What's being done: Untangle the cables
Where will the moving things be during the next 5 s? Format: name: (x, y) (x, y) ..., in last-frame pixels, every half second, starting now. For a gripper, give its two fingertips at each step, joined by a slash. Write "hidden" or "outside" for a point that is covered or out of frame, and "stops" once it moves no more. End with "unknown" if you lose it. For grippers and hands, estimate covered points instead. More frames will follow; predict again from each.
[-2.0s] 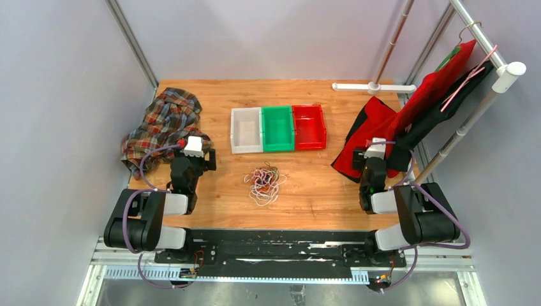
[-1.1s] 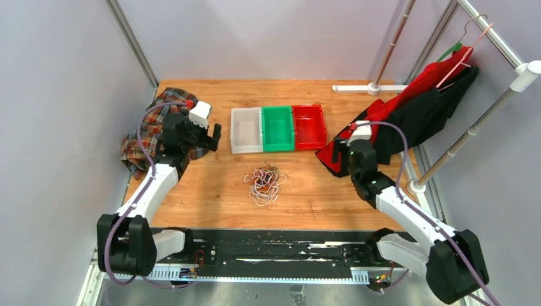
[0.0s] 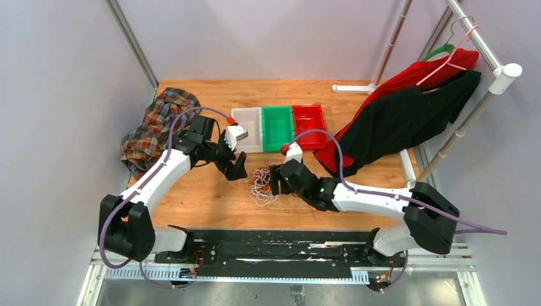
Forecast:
tangled cable bundle: (265, 183) (265, 183) (265, 183) (261, 183) (260, 183) (259, 183) (253, 198) (259, 187) (256, 189) (261, 189) (250, 178)
thin black cable: (266, 175) (266, 175) (266, 175) (262, 173) (259, 174) (256, 175) (252, 176) (254, 163) (251, 147) (237, 127) (195, 103)
thin orange cable: (265, 181) (265, 181) (265, 181) (260, 180) (256, 182) (253, 183) (249, 191) (253, 182) (252, 182) (262, 181) (251, 176)
robot's left gripper: (236, 160)/(247, 176) (238, 160)/(248, 176) (237, 163)/(247, 178) (239, 154)/(248, 171) (248, 153)/(253, 169) (256, 170)/(256, 170) (254, 168)/(254, 168) (256, 155)/(256, 155) (255, 138)/(255, 138) (227, 91)/(227, 91) (134, 13)/(134, 13)
robot's right gripper: (271, 181)/(286, 177) (268, 167)/(278, 162) (270, 166)/(272, 165) (263, 155)/(264, 155) (253, 162)/(253, 161) (252, 165)/(252, 165) (260, 172)/(268, 159) (250, 169)/(261, 157) (247, 175)/(255, 169) (258, 181)/(266, 177) (265, 185)/(274, 181)

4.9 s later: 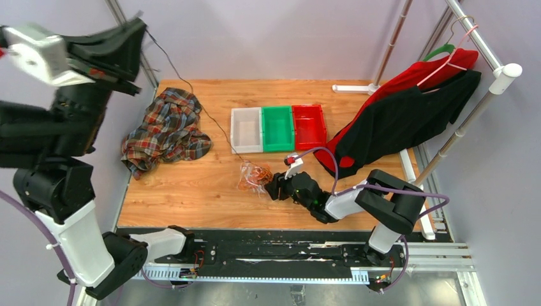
tangled cable bundle: (255, 178) (207, 183) (187, 199) (198, 197) (232, 190) (265, 183) (274, 183) stops
thin black cable: (201, 105) (157, 91) (169, 104) (172, 104) (186, 102) (200, 99) (222, 104) (243, 112) (246, 119) (247, 127) (247, 132)
thin orange cable: (257, 176) (201, 181) (183, 206) (200, 203) (233, 197) (266, 191) (275, 190) stops
robot's left gripper: (145, 20)/(145, 20) (124, 16)/(124, 16) (150, 27)/(150, 27) (150, 24)/(150, 24) (142, 19)/(142, 19) (164, 23)/(164, 23) (222, 51)/(222, 51) (240, 70)/(240, 70) (242, 76)/(242, 76) (246, 97)/(246, 97) (244, 115)/(244, 115)
robot's right gripper: (264, 185)/(274, 181) (264, 181)/(278, 174) (213, 192)/(225, 176) (193, 189)/(205, 174) (232, 170)/(233, 169) (280, 173)/(281, 173) (290, 183)/(294, 181) (292, 186)/(305, 178) (297, 183)/(312, 175) (299, 182)/(315, 174) (299, 180)/(316, 172)

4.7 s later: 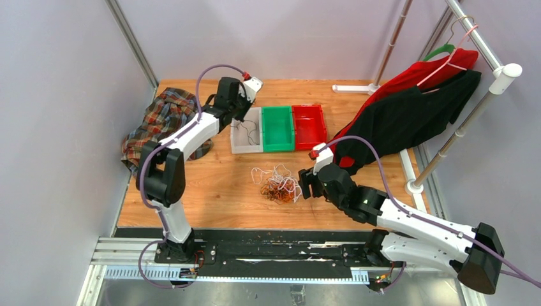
thin orange cable: (277, 192) (277, 192) (277, 192) (277, 192) (277, 192) (276, 190) (275, 188) (273, 185) (274, 186) (272, 189) (264, 190)
robot's left gripper: (244, 109)/(244, 109) (243, 117)/(248, 121) (239, 108)/(254, 122) (257, 149)/(266, 165) (270, 173)/(273, 184) (270, 178)/(270, 178) (268, 168)/(268, 168) (262, 162)/(262, 162) (243, 179)/(243, 179) (245, 168)/(245, 168) (254, 164)/(254, 164)
robot's right gripper: (300, 181)/(316, 173) (304, 172)/(320, 165) (304, 168)/(320, 162) (303, 170)/(319, 164) (302, 178)/(317, 173) (291, 176)/(306, 170) (280, 180)/(293, 175) (308, 167)/(308, 167) (324, 165)/(325, 165) (315, 161)/(329, 159) (267, 174)/(279, 163)

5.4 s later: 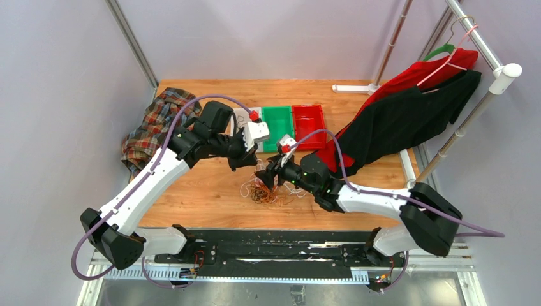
tangled cable bundle: (268, 187) (270, 185) (272, 183) (277, 185) (278, 183) (279, 183) (277, 187) (276, 187) (276, 187) (277, 189) (278, 192)
thin orange cable: (264, 192) (265, 189) (266, 188) (271, 188) (268, 182) (259, 159) (259, 161) (260, 161) (260, 161) (252, 154) (242, 140)
robot's left gripper: (258, 164)/(258, 164) (254, 157)/(260, 176) (250, 163)/(258, 179) (264, 170)/(264, 171) (256, 159)/(256, 159) (237, 131)/(237, 131) (245, 135)/(245, 135) (248, 136)/(248, 136) (249, 137)/(249, 137) (239, 131)/(239, 131) (213, 96)/(213, 96)
robot's right gripper: (255, 172)/(266, 160) (260, 158)/(261, 158) (264, 157)/(265, 157) (271, 160)/(272, 160) (283, 165)/(284, 164) (296, 172)/(298, 171) (281, 166)/(295, 157) (254, 152)/(268, 140) (247, 156)/(258, 146) (258, 155)/(258, 155) (282, 166)/(283, 165)

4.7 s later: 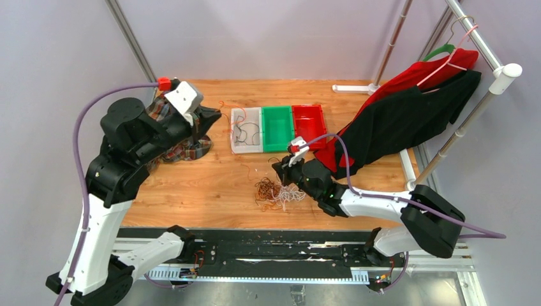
tangled cable bundle: (277, 192) (279, 192) (280, 195) (277, 199) (277, 198) (277, 193) (276, 189) (265, 196) (262, 198) (259, 195) (258, 186)
thin orange cable: (244, 150) (241, 131) (235, 115) (227, 101) (228, 114) (237, 146) (246, 177) (249, 198) (248, 200) (248, 196) (246, 177)
robot's left gripper: (222, 112)/(222, 112) (213, 87)/(213, 87) (219, 72)/(219, 72) (210, 50)/(210, 50) (152, 13)/(152, 13) (135, 30)/(135, 30) (223, 150)/(229, 158) (248, 157)/(253, 176) (248, 170)/(248, 170) (247, 159)/(247, 159) (245, 144)/(245, 144)
robot's right gripper: (273, 164)/(273, 164) (286, 164)/(290, 162) (278, 152)/(294, 142) (252, 171)/(263, 161) (261, 179)/(271, 172) (265, 170)/(269, 167) (265, 159)/(265, 159) (252, 166)/(253, 166) (250, 170)/(251, 169) (245, 165)/(246, 164) (244, 161)/(246, 159)

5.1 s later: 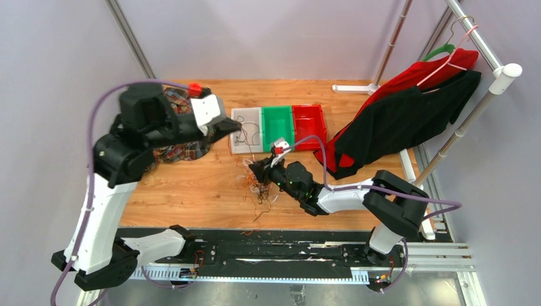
thin orange cable: (246, 171) (219, 121) (207, 85) (175, 52) (207, 58) (251, 69) (275, 81) (283, 76) (286, 83) (283, 98) (276, 111)
robot's left gripper: (242, 128)/(242, 128) (190, 55)/(190, 55) outside outside outside (242, 14)/(242, 14) (287, 34)/(287, 34) (294, 25)/(294, 25) (293, 25)/(293, 25) (287, 46)/(287, 46) (281, 65)/(281, 65)
robot's right gripper: (249, 164)/(253, 162) (261, 176)/(266, 173) (266, 181)/(271, 178) (271, 184)/(276, 181) (270, 178)/(284, 171) (268, 147)/(282, 142) (285, 125)/(296, 123) (294, 130)/(304, 129) (299, 140)/(308, 138) (304, 138)/(313, 137) (310, 139)/(320, 138)

